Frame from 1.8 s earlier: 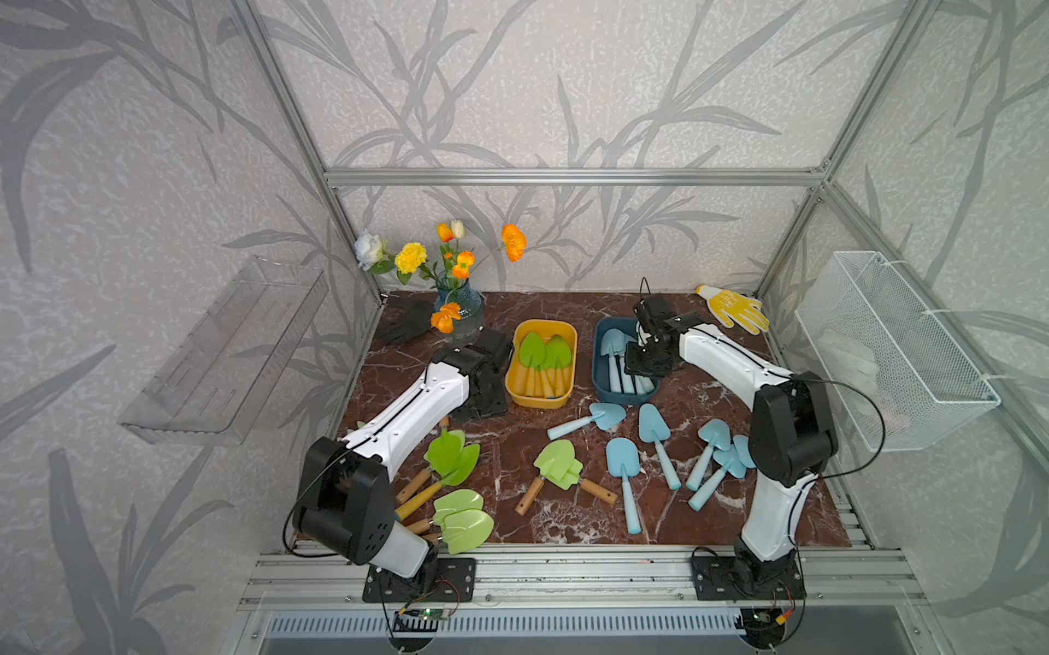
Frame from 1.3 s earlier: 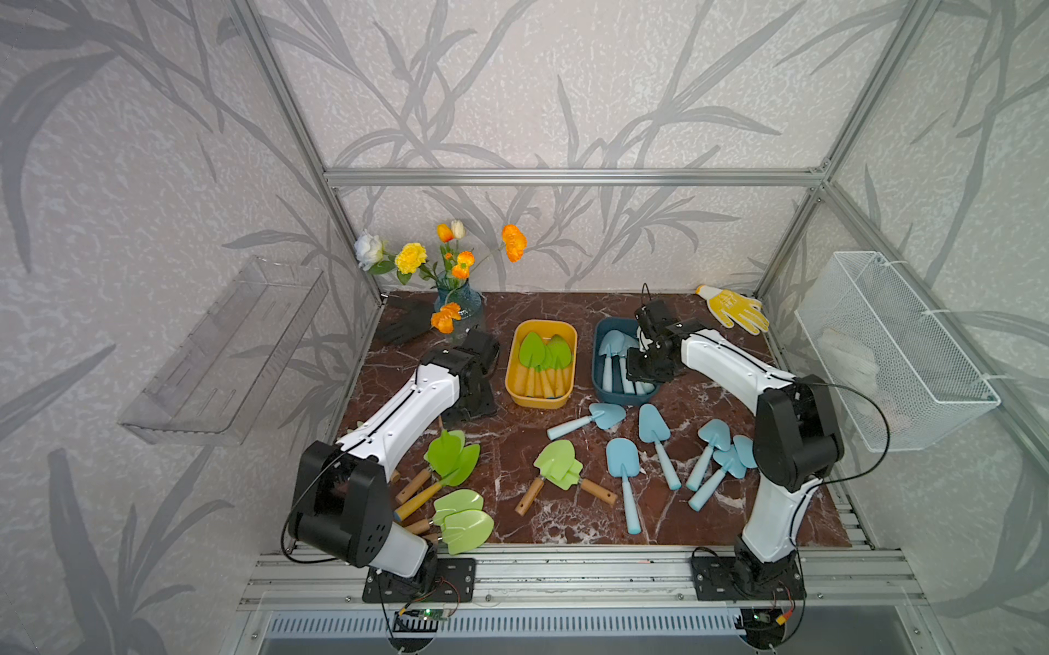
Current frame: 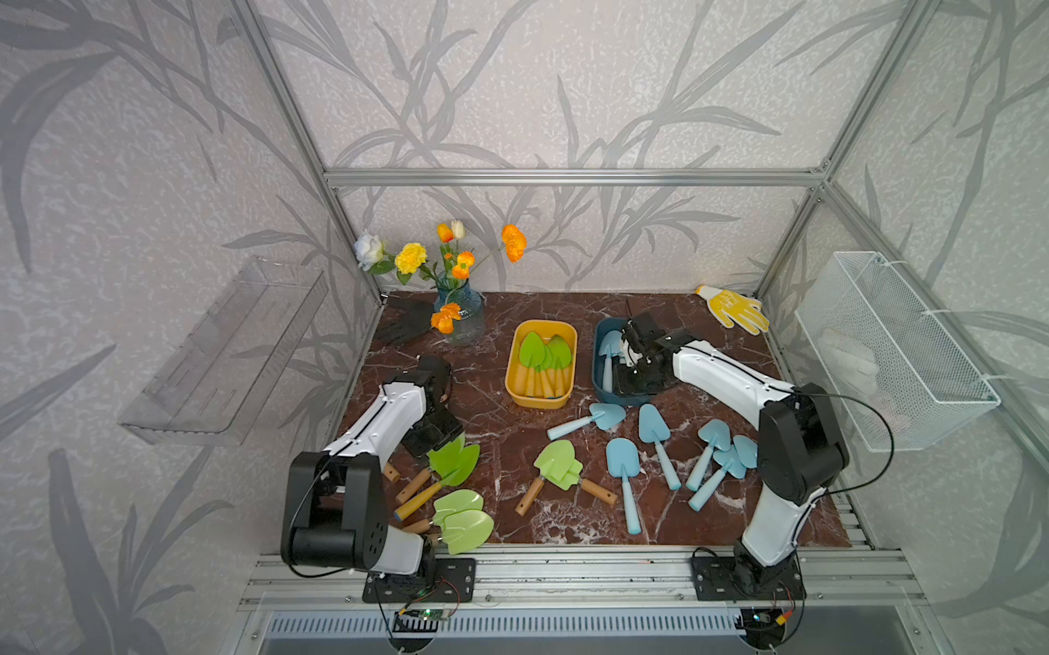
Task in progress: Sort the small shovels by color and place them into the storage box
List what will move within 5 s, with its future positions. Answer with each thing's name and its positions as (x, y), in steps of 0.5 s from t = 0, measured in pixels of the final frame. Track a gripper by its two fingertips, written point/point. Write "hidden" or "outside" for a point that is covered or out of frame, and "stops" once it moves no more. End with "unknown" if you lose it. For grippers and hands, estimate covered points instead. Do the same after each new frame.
green pointed shovel with wooden handle: (444, 442) (444, 442) (444, 442) (446, 438) (448, 434) (451, 432) (461, 432) (467, 432) (469, 433) (472, 434) hidden
robot's left gripper: (425, 460)/(448, 441) (435, 458)/(456, 438) (449, 454)/(469, 433) (431, 438)/(453, 418) (438, 411)/(456, 391) (461, 401)/(478, 383) (487, 426)/(507, 409) (472, 426)/(495, 409) (468, 447)/(489, 430) (480, 442)/(486, 437) (486, 397)/(495, 394)
robot's right gripper: (616, 392)/(629, 392) (619, 399)/(633, 399) (621, 403)/(635, 403) (619, 404)/(633, 403) (620, 404)/(634, 403) (628, 409)/(642, 407) (628, 412)/(642, 410) (619, 411)/(633, 409) stops

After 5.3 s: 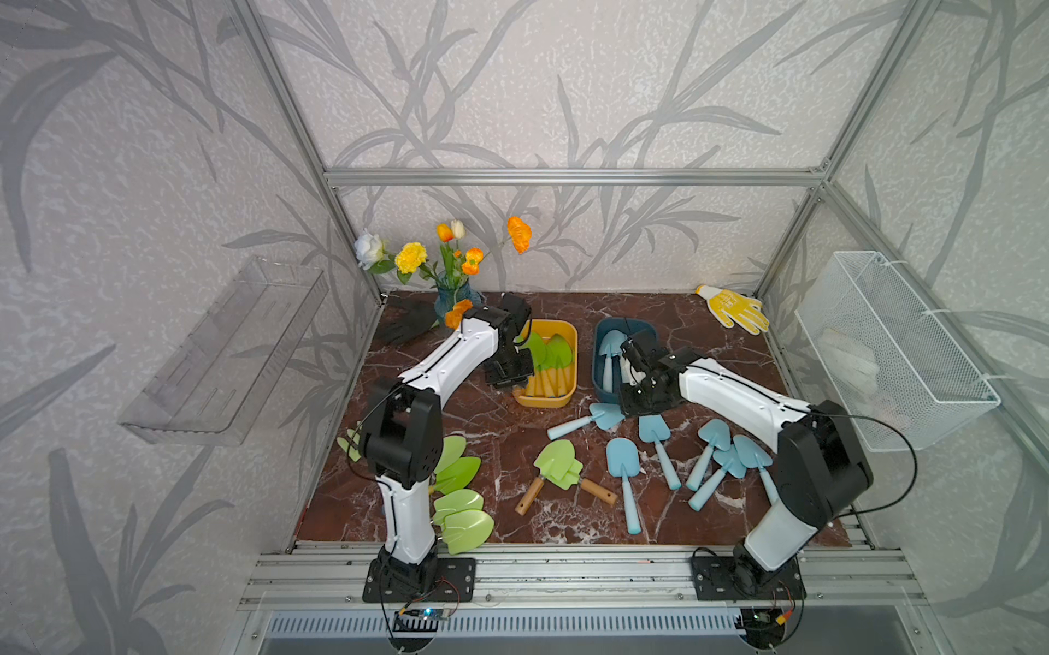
light blue shovel: (708, 454) (708, 454) (708, 454) (708, 454) (708, 454) (708, 454) (708, 454) (703, 444) (671, 413) (639, 382) (619, 363)
robot's left gripper: (515, 387)/(524, 386) (531, 390)/(538, 389) (524, 391)/(546, 388) (514, 373)/(539, 366) (514, 382)/(538, 372) (515, 382)/(540, 372) (514, 384)/(539, 375) (511, 385)/(537, 375) (504, 390)/(529, 380) (489, 404)/(517, 395) (481, 429)/(512, 421)
robot's right gripper: (622, 410)/(636, 409) (640, 418)/(655, 418) (643, 421)/(659, 421) (627, 462)/(644, 457) (642, 480)/(661, 478) (690, 460)/(710, 469) (691, 464)/(706, 472) (687, 457)/(696, 461) (643, 367)/(652, 368) (620, 379)/(628, 380) (613, 379)/(625, 380)

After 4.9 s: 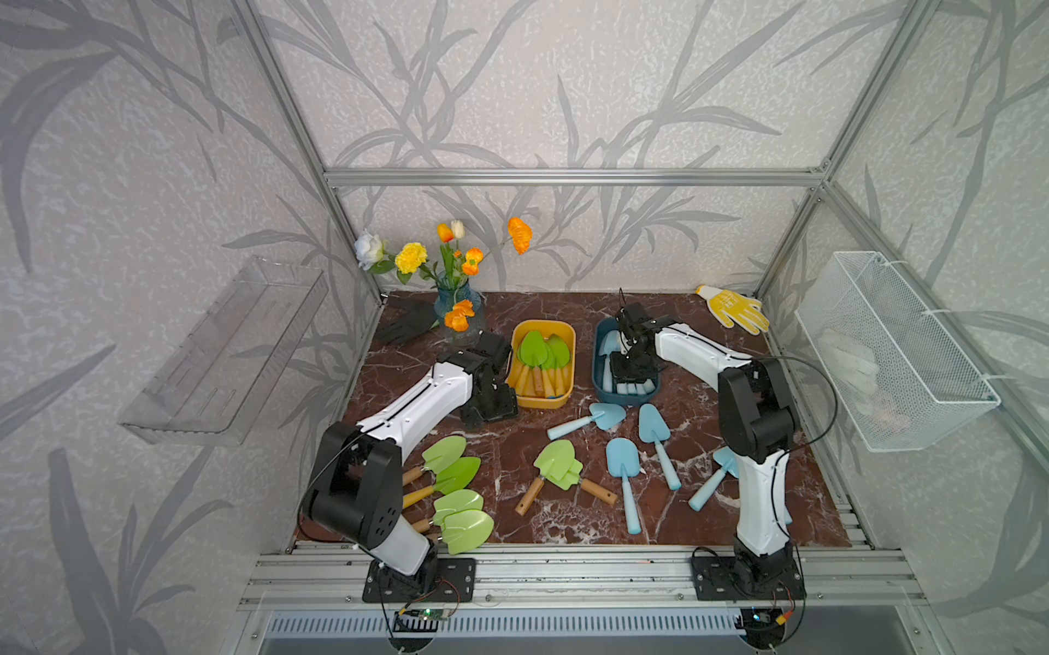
robot's left gripper: (482, 424)/(513, 416) (487, 444)/(519, 439) (466, 458)/(500, 455) (439, 508)/(477, 502) (450, 552)/(488, 542) (460, 539)/(495, 529) (476, 484)/(507, 471) (450, 449)/(482, 436) (431, 491)/(463, 473) (421, 501)/(450, 482) (449, 488)/(468, 476)
robot's right gripper: (615, 380)/(624, 380) (616, 368)/(631, 369) (619, 374)/(635, 374) (610, 387)/(626, 386) (610, 390)/(625, 389) (611, 390)/(627, 388) (615, 382)/(630, 380) (604, 386)/(620, 383) (578, 405)/(592, 401) stops

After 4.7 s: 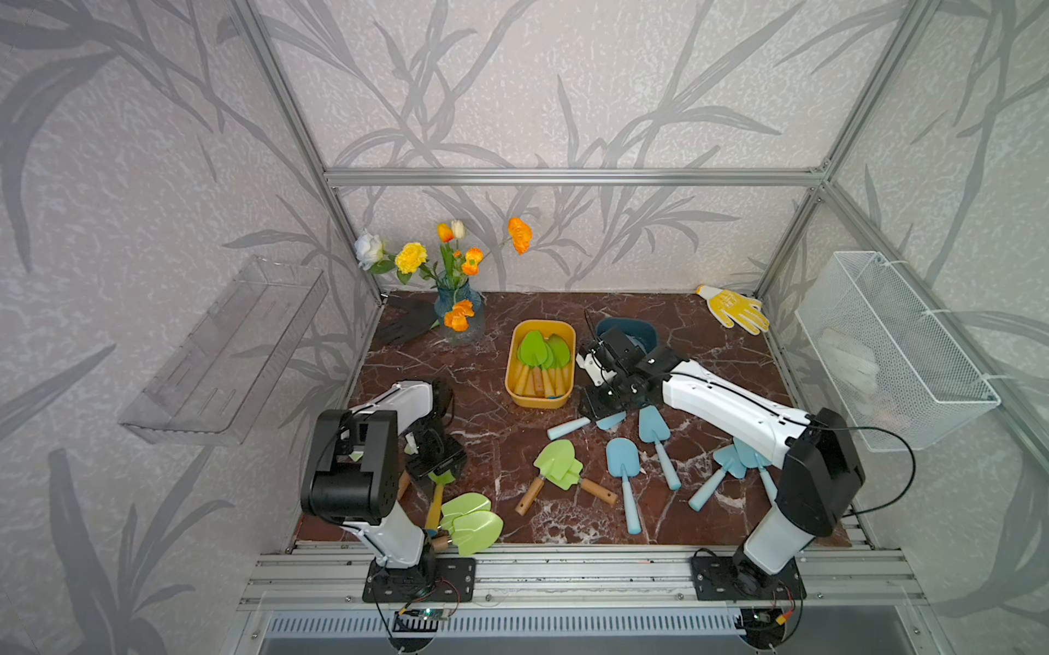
green shovel with yellow handle: (438, 495) (458, 483) (466, 470) (467, 458) (469, 454) (473, 451) (496, 413) (524, 364) stops
robot's left gripper: (431, 497)/(456, 480) (456, 482)/(467, 475) (460, 470)/(464, 467) (463, 443)/(476, 437) (461, 457)/(481, 448) (473, 462)/(480, 459) (484, 404)/(490, 402) (524, 369)/(530, 368) (517, 374)/(535, 372) (515, 366)/(540, 361) (509, 383)/(532, 377)
robot's right gripper: (579, 412)/(594, 407) (583, 410)/(598, 405) (584, 408)/(598, 403) (584, 406)/(599, 402) (584, 407)/(599, 402) (584, 408)/(599, 403) (587, 405)/(602, 400) (608, 396)/(624, 393) (624, 404)/(641, 402) (653, 421)/(673, 422) (689, 448)/(712, 456)

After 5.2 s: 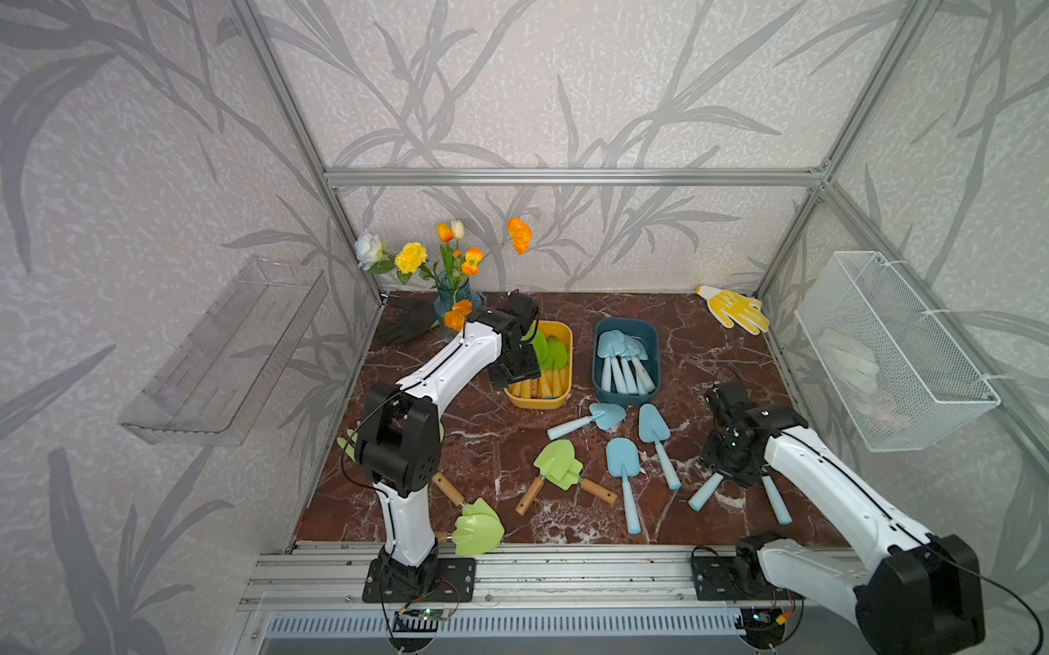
green square shovel with wooden handle: (464, 504) (464, 504) (464, 504) (464, 504) (464, 504) (464, 504) (464, 504) (476, 501) (474, 490) stops
light blue shovel: (716, 477) (705, 463) (670, 423) (635, 384) (611, 360) (610, 360) (610, 360) (610, 360) (610, 360) hidden (610, 360)
robot's left gripper: (509, 383)/(533, 376) (508, 385)/(532, 379) (502, 398)/(526, 390) (490, 413)/(517, 405) (474, 439)/(503, 431) (445, 484)/(479, 473) (446, 529)/(477, 508) (454, 532)/(483, 510) (455, 491)/(482, 473) (454, 435)/(479, 416) (399, 391)/(425, 367)
robot's right gripper: (708, 465)/(731, 477) (698, 490)/(710, 498) (677, 399)/(686, 403) (621, 368)/(629, 369) (617, 379)/(625, 380) (619, 379)/(636, 379) (610, 403)/(627, 402) (611, 407)/(628, 406) (611, 401)/(628, 400) (596, 410)/(612, 405) (529, 498)/(540, 483)

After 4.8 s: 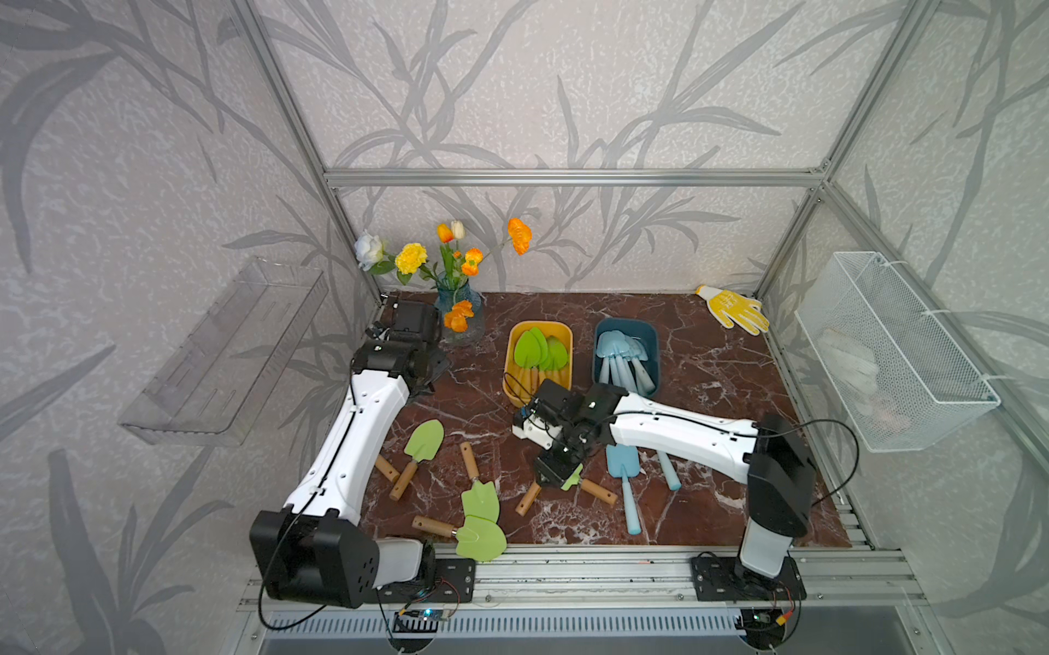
green square shovel with wooden handle: (477, 483) (476, 483) (475, 483) (472, 480) (468, 477) (464, 473) (465, 475) (465, 477) (473, 473) (507, 456) (518, 454)
green round shovel with wooden handle: (461, 534) (460, 534) (459, 534) (454, 532) (447, 530) (441, 527) (444, 524) (446, 518) (454, 499) (481, 460) (494, 458)
robot's left gripper: (409, 386)/(434, 363) (385, 399)/(411, 373) (387, 406)/(412, 379) (393, 418)/(419, 390) (394, 420)/(419, 392) (396, 417)/(420, 390) (391, 418)/(416, 390) (385, 417)/(410, 389) (386, 417)/(412, 388) (401, 417)/(426, 390) (446, 437)/(476, 418)
robot's right gripper: (540, 482)/(552, 468) (506, 528)/(515, 510) (495, 554)/(504, 534) (498, 541)/(499, 539) (507, 487)/(510, 484) (477, 551)/(479, 542) (460, 549)/(461, 542) (425, 546)/(428, 532) (425, 520)/(432, 499) (477, 462)/(487, 447) (509, 418)/(523, 406)

